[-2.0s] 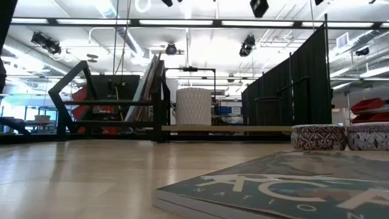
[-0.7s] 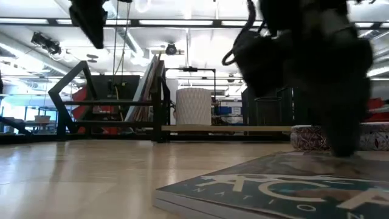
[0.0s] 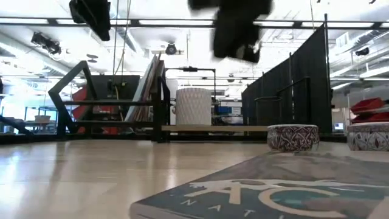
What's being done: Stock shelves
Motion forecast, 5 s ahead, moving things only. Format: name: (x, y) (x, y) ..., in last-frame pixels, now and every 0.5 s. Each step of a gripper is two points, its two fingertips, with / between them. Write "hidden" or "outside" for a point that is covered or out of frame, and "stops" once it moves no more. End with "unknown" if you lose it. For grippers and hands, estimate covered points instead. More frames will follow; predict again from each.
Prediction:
Acadia paperback book: (319, 174) (305, 173) (261, 170) (222, 167) (222, 167) (218, 167) (182, 165) (147, 164) (134, 151) (138, 118) (134, 104)
left gripper: (103, 41)/(109, 40) (109, 43)/(114, 40) (107, 56)/(115, 47) (106, 69)/(116, 57) (110, 89)/(120, 84) (112, 94)/(127, 92) (108, 119)/(128, 117) (103, 144)/(130, 142) (109, 139)/(145, 133) (112, 132)/(142, 95) (114, 109)/(135, 77)
right gripper: (219, 58)/(254, 62) (340, 87)/(350, 87) (272, 61)/(279, 61) (212, 37)/(218, 38) (225, 39)/(229, 40) (243, 108)/(250, 109) (246, 135)/(253, 137) (249, 162)/(257, 165) (238, 169)/(247, 172) (235, 169)/(244, 171) (232, 168)/(241, 170)

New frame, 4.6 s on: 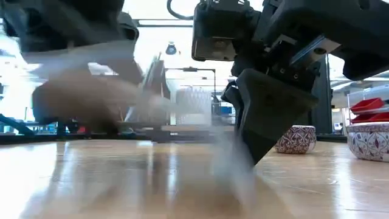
Acadia paperback book: (140, 106) (131, 103) (127, 83) (130, 38) (126, 70) (126, 89) (128, 100) (123, 109) (110, 116) (101, 119) (99, 121)
left gripper: (112, 131)/(139, 82) (114, 100)/(134, 75) (117, 68)/(131, 59) (121, 32)/(130, 29) (122, 57)/(127, 56) (127, 66)/(134, 65) (133, 66)/(142, 67) (137, 66)/(148, 68) outside outside outside
right gripper: (236, 168)/(245, 170) (231, 168)/(240, 170) (220, 152)/(228, 155) (200, 114)/(206, 116) (197, 91)/(203, 94) (197, 85)/(203, 89) (196, 83)/(202, 87) (209, 68)/(214, 72) (241, 34)/(246, 37) (270, 19)/(274, 22) (273, 61)/(281, 67)

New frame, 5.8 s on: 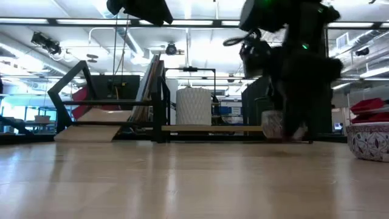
maroon patterned tin: (284, 125) (248, 100) (230, 105) (223, 118) (220, 120) stops
white and purple floral tin: (381, 141) (381, 141) (381, 141) (381, 141) (381, 141) (381, 141) (380, 141) (377, 142) (328, 132) (267, 119) (242, 115)
left gripper: (159, 26)/(171, 24) (164, 22)/(175, 19) (169, 17)/(180, 12) (172, 14)/(183, 8) (173, 14)/(184, 8) (173, 14)/(184, 9) (173, 14)/(184, 9) (173, 14)/(184, 8) (173, 13)/(184, 7) (175, 12)/(186, 5) (176, 10)/(186, 3)
right gripper: (277, 129)/(292, 138) (243, 102)/(245, 108) (229, 107)/(224, 112) (225, 118)/(218, 122) (235, 80)/(229, 84) (275, 49)/(296, 41) (325, 79)/(379, 60) (349, 125)/(387, 127) (314, 127)/(335, 133) (265, 119)/(268, 124) (246, 97)/(241, 102)

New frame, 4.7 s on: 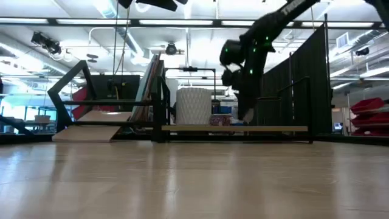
white and purple floral tin: (243, 114) (241, 116) (239, 119) stops
blue patterned tin: hidden hidden hidden hidden hidden hidden hidden (334, 144) (288, 139) (272, 138) (256, 136)
orange patterned tin: hidden hidden hidden hidden hidden hidden hidden (380, 150) (309, 142) stops
right gripper: (246, 116)/(241, 120) (246, 85)/(242, 89) (247, 54)/(243, 58) outside outside outside outside (301, 85)/(388, 76) (274, 74)/(320, 77) (266, 92)/(300, 95) (258, 111)/(280, 114)

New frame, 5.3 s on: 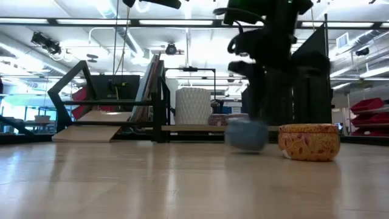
blue patterned tin: (246, 135) (228, 137) (231, 138) (229, 135) (222, 111) (219, 119) stops
orange patterned tin: (309, 142) (309, 142) (309, 142) (309, 142) (309, 142) (309, 142) (309, 142) (309, 142) (309, 142) (308, 141) (296, 128)
right gripper: (253, 122)/(269, 125) (240, 92)/(251, 93) (209, 113)/(243, 116) (218, 131)/(235, 139) (220, 110)/(218, 114) (216, 111)/(210, 113) (216, 73)/(211, 76) (264, 38)/(270, 37) (289, 107)/(359, 105) (283, 130)/(323, 137) (280, 135)/(314, 145)

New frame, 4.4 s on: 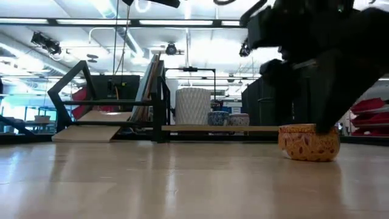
orange patterned tin: (309, 142) (306, 133) (257, 109) (241, 116) (240, 119) stops
teal patterned tin: hidden hidden hidden hidden hidden hidden hidden (362, 142) (360, 141) (304, 111) (264, 103)
left gripper: (177, 8)/(187, 0) (177, 8)/(187, 0) (177, 8)/(187, 0) (177, 8)/(187, 0) (177, 8)/(187, 0) (177, 8)/(187, 0) (177, 8)/(187, 0) (177, 8)/(187, 0) (179, 14)/(190, 8) (181, 19)/(192, 14) (182, 18)/(193, 12)
right gripper: (282, 128)/(322, 133) (286, 140)/(328, 152) (256, 113)/(258, 119) (243, 112)/(236, 116) (266, 67)/(265, 67) (291, 31)/(301, 28) (308, 71)/(338, 71) (325, 112)/(374, 114) (334, 133)/(388, 142) (293, 110)/(318, 117) (263, 103)/(263, 107)

